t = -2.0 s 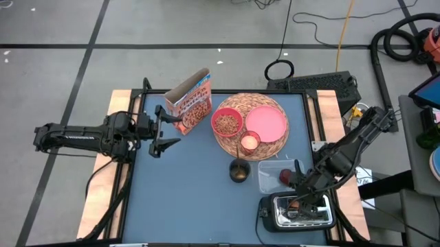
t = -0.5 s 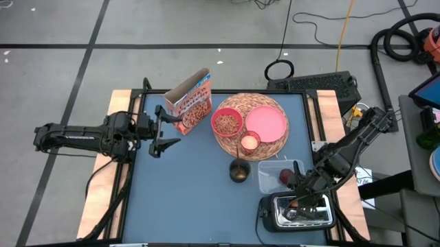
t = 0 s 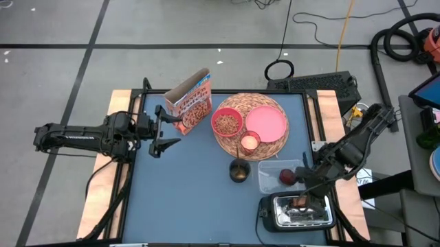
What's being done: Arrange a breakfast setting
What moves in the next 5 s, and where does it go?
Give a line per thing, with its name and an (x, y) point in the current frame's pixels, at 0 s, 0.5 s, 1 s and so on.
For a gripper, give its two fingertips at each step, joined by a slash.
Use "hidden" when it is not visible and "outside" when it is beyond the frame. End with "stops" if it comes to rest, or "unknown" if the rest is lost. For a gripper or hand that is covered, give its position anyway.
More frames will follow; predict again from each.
brown bagel half: (300, 203) (310, 196) (295, 163) (288, 130) (278, 124) (272, 118) (270, 118) (269, 119) stops
robot's right gripper: (308, 202)/(309, 201) (314, 191)/(314, 190) (302, 164)/(302, 163) (295, 131)/(295, 129) (281, 130)/(281, 129) (274, 125)/(274, 123) (272, 121)/(273, 119) (269, 123)/(270, 122) (271, 125)/(271, 124) stops

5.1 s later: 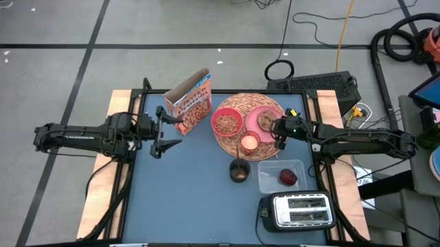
robot's right gripper: (270, 129)/(272, 121) (269, 129)/(273, 120) (269, 126)/(273, 118) (268, 126)/(271, 117) (275, 118)/(279, 109) (275, 120)/(279, 111) (277, 130)/(277, 124) (286, 151)/(288, 150) (289, 165)/(297, 164) (286, 171)/(295, 167) (283, 173)/(290, 168)

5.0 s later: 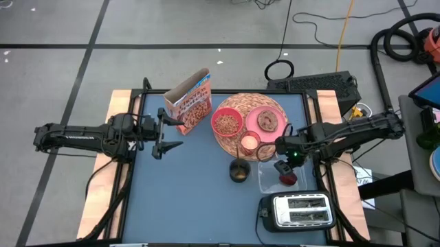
robot's right gripper: (283, 173)/(290, 168) (282, 174)/(289, 169) (280, 175)/(291, 168) (279, 175)/(290, 168) (283, 173)/(297, 167) (281, 175)/(295, 170) (281, 177)/(294, 172) (282, 177)/(296, 173) (282, 177)/(295, 174) (282, 177)/(292, 174) (281, 179)/(291, 177)

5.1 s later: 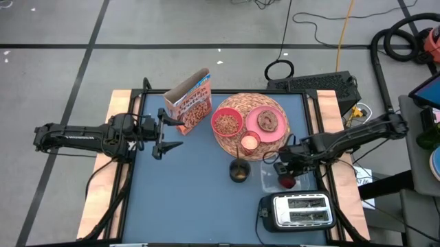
dark red apple: (287, 180) (287, 178) (282, 174) (270, 158) (259, 143) (247, 129) (238, 127) (232, 132) stops
robot's left gripper: (185, 124)/(183, 143) (185, 124)/(183, 143) (185, 124)/(183, 143) (185, 124)/(183, 143) (181, 118)/(179, 138) (192, 118)/(191, 137) (210, 121)/(211, 138) (228, 124)/(229, 142) (228, 127)/(229, 141) stops
robot's right gripper: (281, 178)/(291, 177) (282, 176)/(292, 176) (279, 171)/(286, 172) (269, 157)/(273, 156) (260, 145)/(260, 135) (248, 133)/(249, 121) (237, 132)/(237, 125) (233, 135)/(232, 127) stops

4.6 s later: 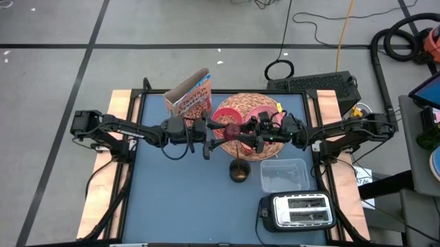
robot's right gripper: (233, 135)/(232, 127) (233, 136)/(232, 126) (233, 137)/(232, 125) (240, 138)/(241, 118) (249, 131)/(253, 107) (237, 141)/(235, 118) (238, 143)/(235, 121) (237, 144)/(235, 122) (232, 147)/(229, 126) stops

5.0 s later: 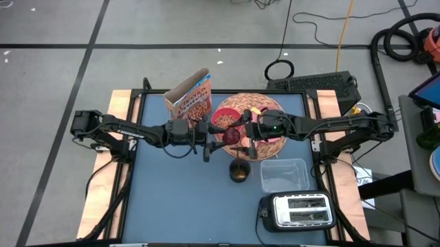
dark red apple: (231, 136) (231, 137) (231, 137) (231, 137) (236, 135) (241, 108) (247, 92) (248, 94) (248, 97) (248, 99) (249, 101)
robot's left gripper: (227, 132)/(228, 143) (227, 133)/(228, 143) (227, 132)/(228, 143) (227, 130)/(229, 145) (224, 136)/(226, 150) (223, 142)/(224, 155) stops
robot's right gripper: (230, 147)/(228, 127) (229, 145)/(228, 129) (229, 144)/(228, 130) (229, 144)/(228, 131) (234, 141)/(234, 127) (239, 113)/(241, 100) (242, 94)/(248, 86) (242, 95)/(249, 88) (242, 93)/(250, 89) (244, 99)/(253, 96) (243, 105)/(252, 101)

